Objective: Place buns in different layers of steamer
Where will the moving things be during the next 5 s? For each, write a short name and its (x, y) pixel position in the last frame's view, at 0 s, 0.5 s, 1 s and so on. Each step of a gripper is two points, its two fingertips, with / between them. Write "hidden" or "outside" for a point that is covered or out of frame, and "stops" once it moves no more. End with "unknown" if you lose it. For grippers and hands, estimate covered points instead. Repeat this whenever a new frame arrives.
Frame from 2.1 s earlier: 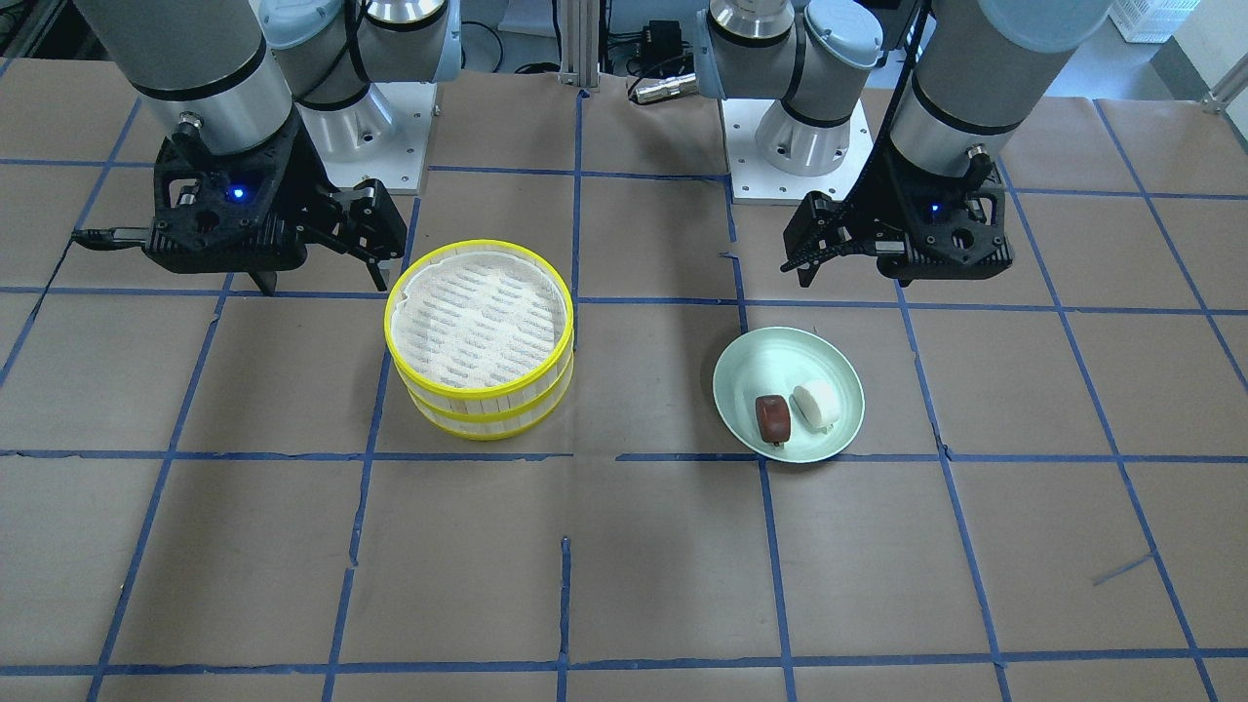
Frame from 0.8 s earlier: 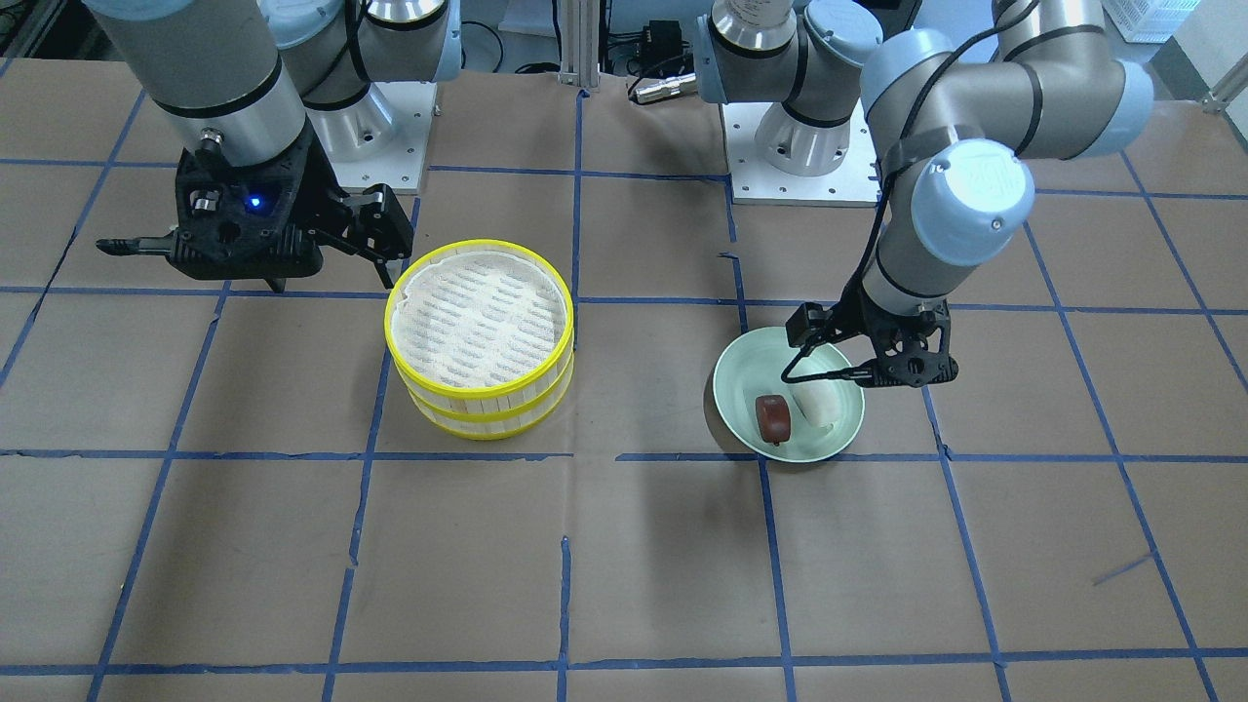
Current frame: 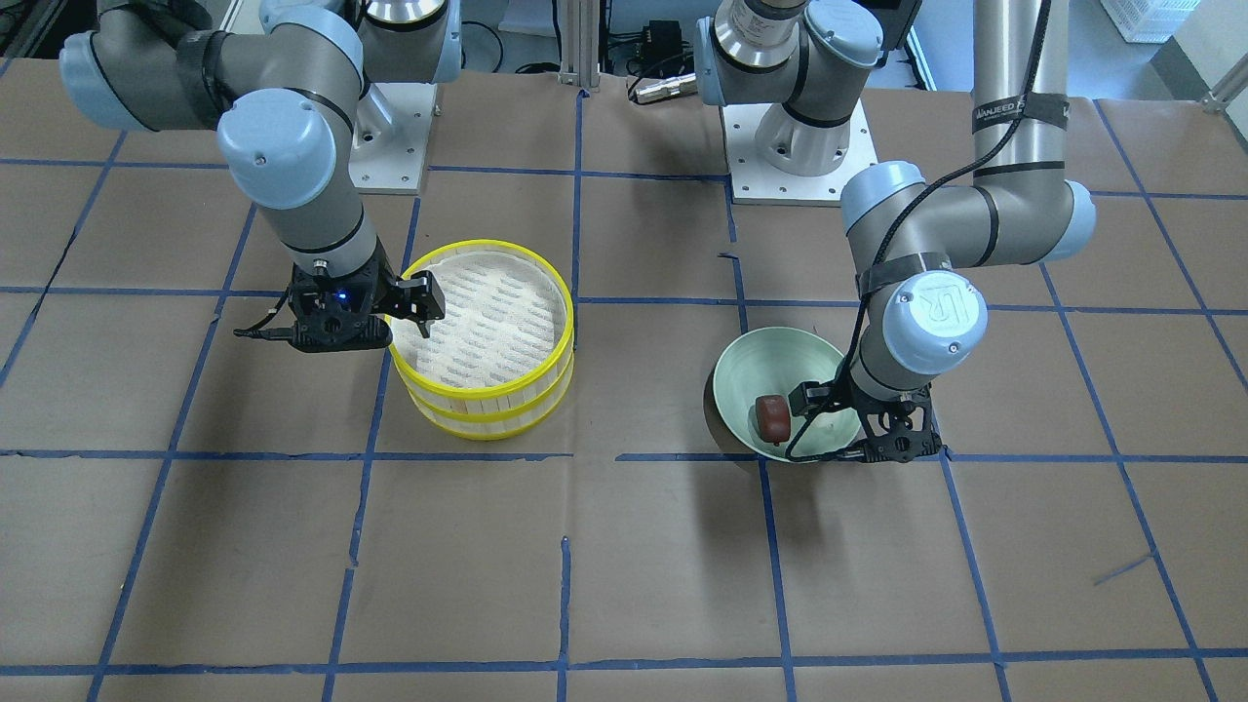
yellow-rimmed steamer layer: (480, 328) (481, 330) (438, 333) (364, 335) (291, 336) (249, 335) (243, 331) (278, 331) (319, 330) (364, 333) (411, 338)
white bun: hidden hidden hidden hidden (579, 369) (541, 383) (507, 398) (511, 398) (511, 398) hidden hidden
robot's left gripper: (874, 401)/(807, 411) (858, 400)/(808, 410) (824, 410)/(819, 411) (855, 405)/(852, 406) (710, 354)/(706, 356) (512, 374)/(503, 377) (524, 364)/(466, 378) (678, 399)/(601, 406) (792, 403)/(722, 407) (800, 398)/(732, 403) (795, 399)/(731, 403)
robot's right gripper: (425, 329)/(352, 334) (409, 339)/(375, 341) (397, 337)/(389, 337) (356, 330)/(348, 331) (213, 333)/(205, 332) (152, 321)/(143, 320) (151, 319)/(143, 319) (172, 323)/(163, 323) (197, 324)/(188, 324) (325, 341)/(317, 342) (389, 353)/(381, 355)

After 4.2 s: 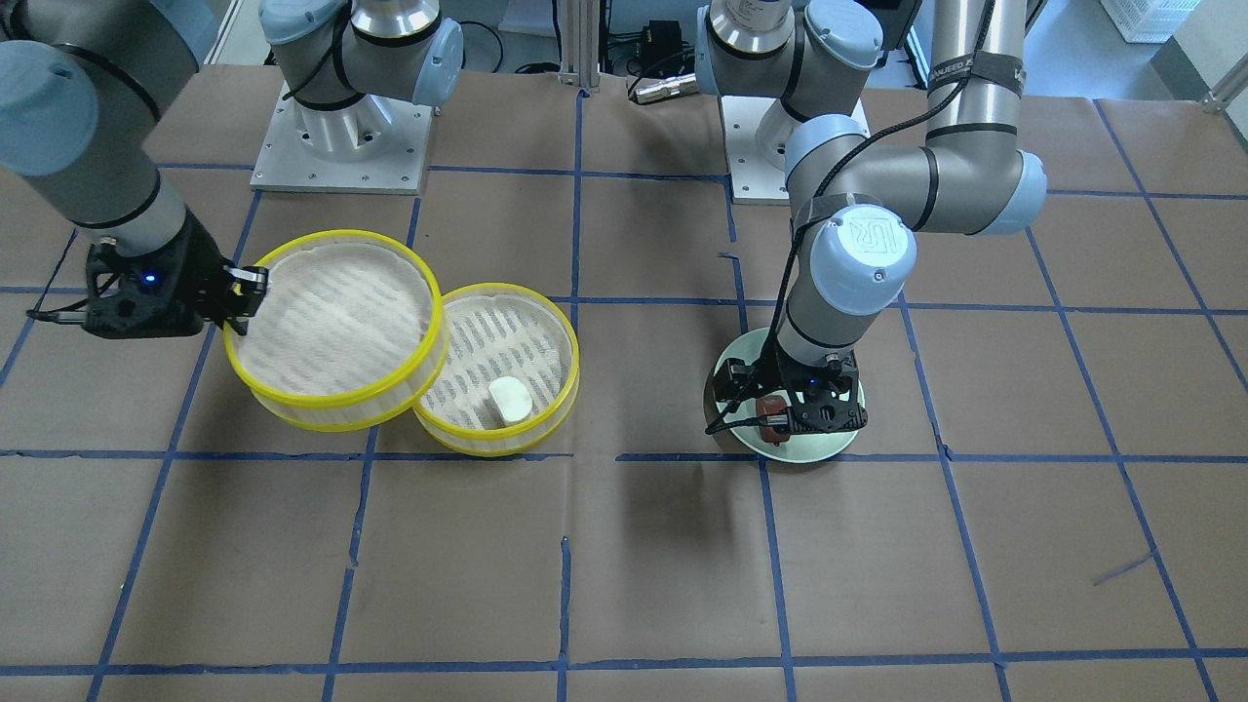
yellow-rimmed steamer layer: (335, 330) (383, 335) (430, 340) (478, 345) stops
brown bun: (772, 417) (772, 417) (772, 417) (772, 417) (774, 417) (776, 416) (778, 415) (671, 385) (594, 378) (537, 384) (491, 388)
robot's left gripper: (799, 401)/(730, 405) (797, 398)/(731, 403) (797, 398)/(736, 402) (782, 401)/(769, 402) (784, 410)/(780, 410) (787, 402)/(783, 402) (780, 394)/(776, 395) (672, 365)/(668, 366) (557, 329)/(553, 330) (491, 319)/(459, 330) (594, 339)/(513, 348)
robot's right gripper: (243, 328)/(235, 329) (365, 348)/(358, 349) (392, 355)/(385, 356) (390, 355)/(383, 356) (393, 355)/(386, 356) (397, 353)/(390, 354) (400, 351)/(393, 352) (409, 349)/(373, 354) (376, 342)/(288, 348) (344, 284)/(244, 281) (345, 274)/(244, 269)

